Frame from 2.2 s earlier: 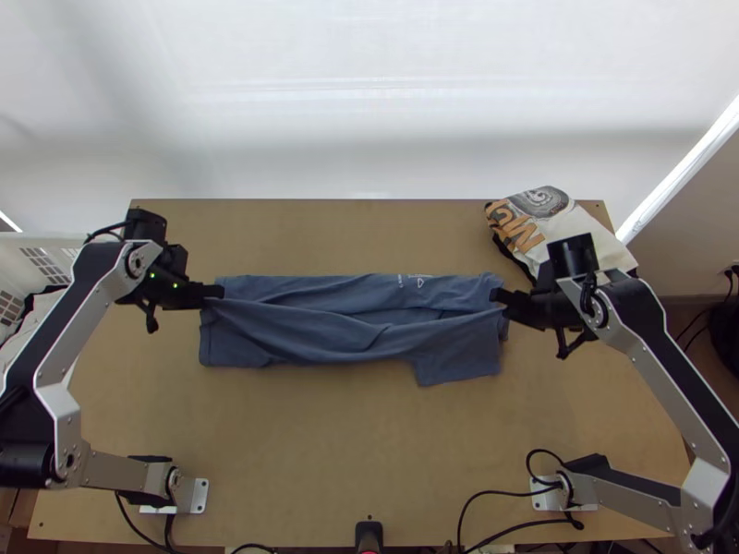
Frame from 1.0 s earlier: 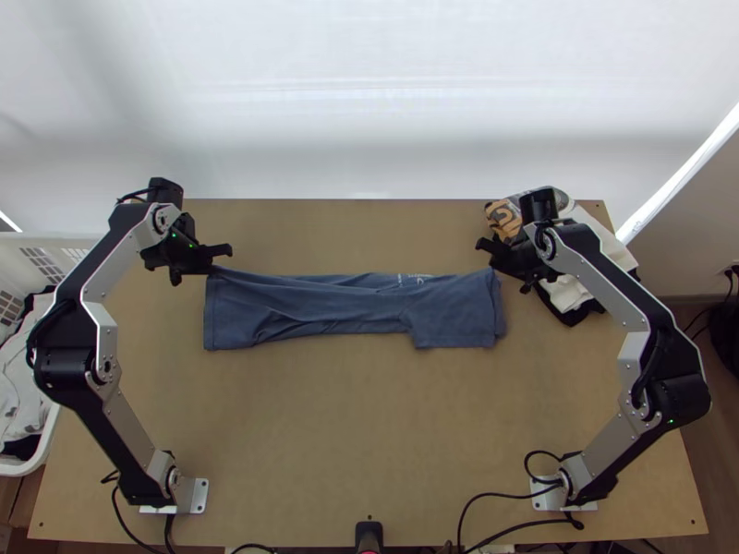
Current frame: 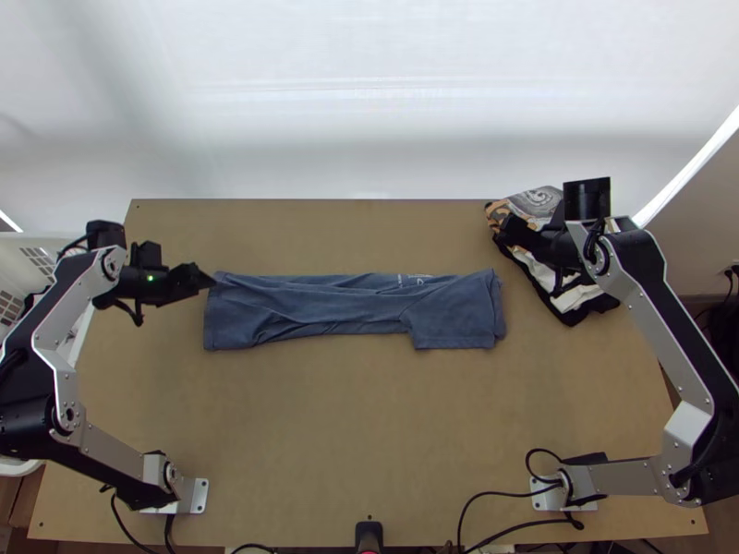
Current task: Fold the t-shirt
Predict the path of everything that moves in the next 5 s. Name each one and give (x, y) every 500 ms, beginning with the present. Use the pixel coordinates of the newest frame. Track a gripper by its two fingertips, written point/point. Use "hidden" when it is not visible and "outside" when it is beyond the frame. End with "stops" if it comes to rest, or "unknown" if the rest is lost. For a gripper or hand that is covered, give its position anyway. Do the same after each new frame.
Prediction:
blue t-shirt: (356, 308) (356, 308) (356, 308) (355, 308) (345, 307) (335, 306) (333, 307) (340, 308) stops
robot's left gripper: (207, 286)/(207, 286) (205, 303)/(205, 303) (215, 312)/(215, 312) (234, 311)/(234, 311) (147, 287)/(147, 287) (248, 255)/(248, 255) (308, 264)/(308, 264) (354, 277)/(354, 277) (392, 281)/(392, 281) (370, 227)/(370, 227) (327, 210)/(327, 210)
robot's right gripper: (516, 240)/(516, 240) (515, 222)/(515, 222) (518, 217)/(518, 217) (521, 211)/(521, 211) (524, 210)/(524, 210) (529, 209)/(529, 209) (543, 206)/(543, 206) (539, 214)/(539, 214) (535, 220)/(535, 220) (469, 273)/(469, 273) (415, 319)/(415, 319)

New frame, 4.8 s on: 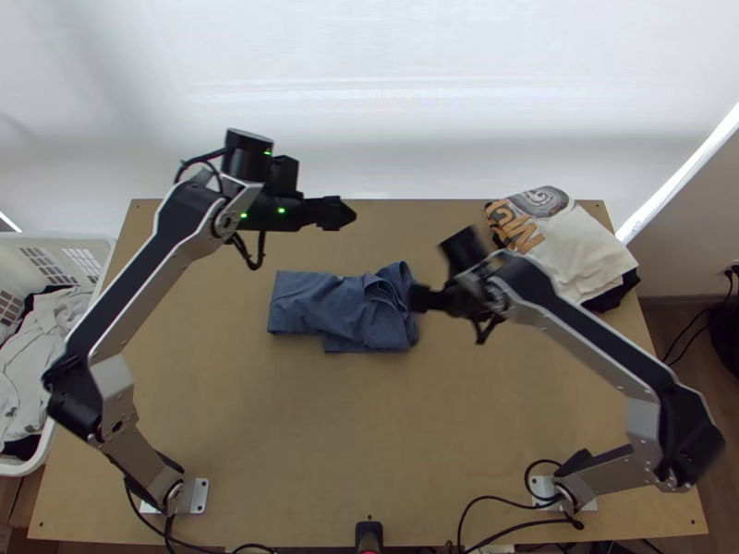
blue t-shirt: (345, 308) (345, 308) (348, 307) (351, 304) (351, 304) (351, 304) (351, 304) (351, 303) (382, 279) (474, 200) (524, 161)
robot's left gripper: (340, 214)/(340, 214) (315, 205)/(315, 205) (303, 199)/(303, 199) (302, 199)/(302, 199) (302, 199)/(302, 199) (299, 199)/(299, 199) (296, 193)/(296, 193) (292, 192)/(292, 192) (288, 188)/(288, 188) stops
robot's right gripper: (427, 308)/(427, 308) (408, 309)/(408, 309) (401, 291)/(401, 291) (416, 270)/(416, 270) (407, 283)/(407, 283) (406, 287)/(406, 287) (399, 294)/(399, 294) (379, 303)/(379, 303) (412, 262)/(412, 262) (495, 169)/(495, 169) (553, 122)/(553, 122)

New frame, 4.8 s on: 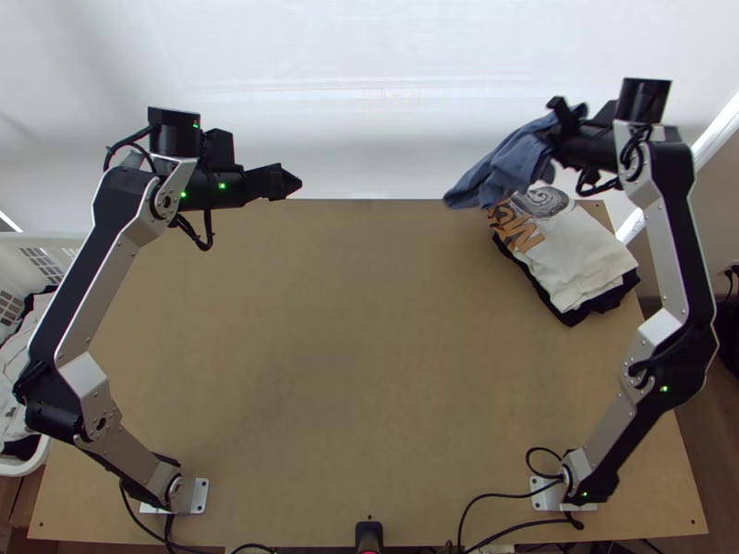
blue t-shirt: (513, 163) (540, 158) (547, 205) (560, 221) (570, 233) stops
robot's left gripper: (287, 184)/(287, 184) (288, 185)/(288, 185) (288, 182)/(288, 182) (293, 175)/(293, 175) (293, 174)/(293, 174) (278, 168)/(278, 168) (234, 146)/(234, 146) (57, 126)/(57, 126) (43, 268)/(43, 268) (103, 315)/(103, 315) (147, 330)/(147, 330)
robot's right gripper: (539, 128)/(539, 128) (563, 124)/(563, 124) (591, 189)/(591, 189) (615, 224)/(615, 224) (685, 200)/(685, 200) (615, 198)/(615, 198) (617, 226)/(617, 226) (692, 159)/(692, 159) (684, 248)/(684, 248) (608, 315)/(608, 315) (576, 337)/(576, 337)

